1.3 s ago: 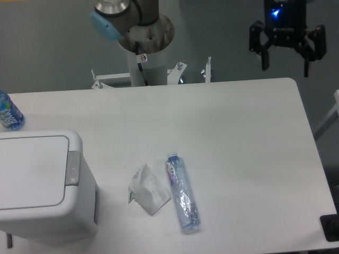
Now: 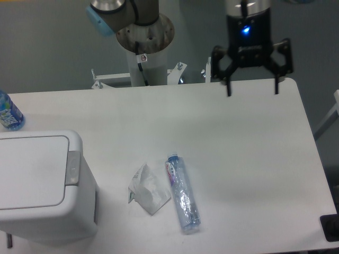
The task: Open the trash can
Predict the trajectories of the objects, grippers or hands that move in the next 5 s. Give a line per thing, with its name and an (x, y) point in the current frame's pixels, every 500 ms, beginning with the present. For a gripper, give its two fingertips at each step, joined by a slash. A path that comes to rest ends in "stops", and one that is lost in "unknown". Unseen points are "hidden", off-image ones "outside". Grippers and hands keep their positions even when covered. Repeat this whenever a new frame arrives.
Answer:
gripper: (277, 90)/(233, 93) (200, 124)/(158, 127) (140, 148)/(98, 150) (127, 160)/(87, 161) (127, 162)/(86, 164) (120, 164)/(79, 166) (119, 165)/(78, 166) stops

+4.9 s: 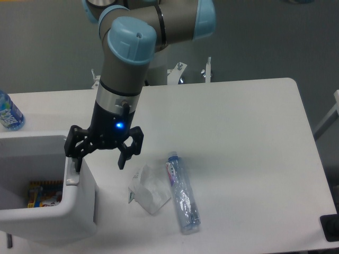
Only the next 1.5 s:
gripper: (119, 167)/(79, 169) (118, 167)/(75, 168) (174, 155)/(128, 157) (246, 130)/(202, 143)

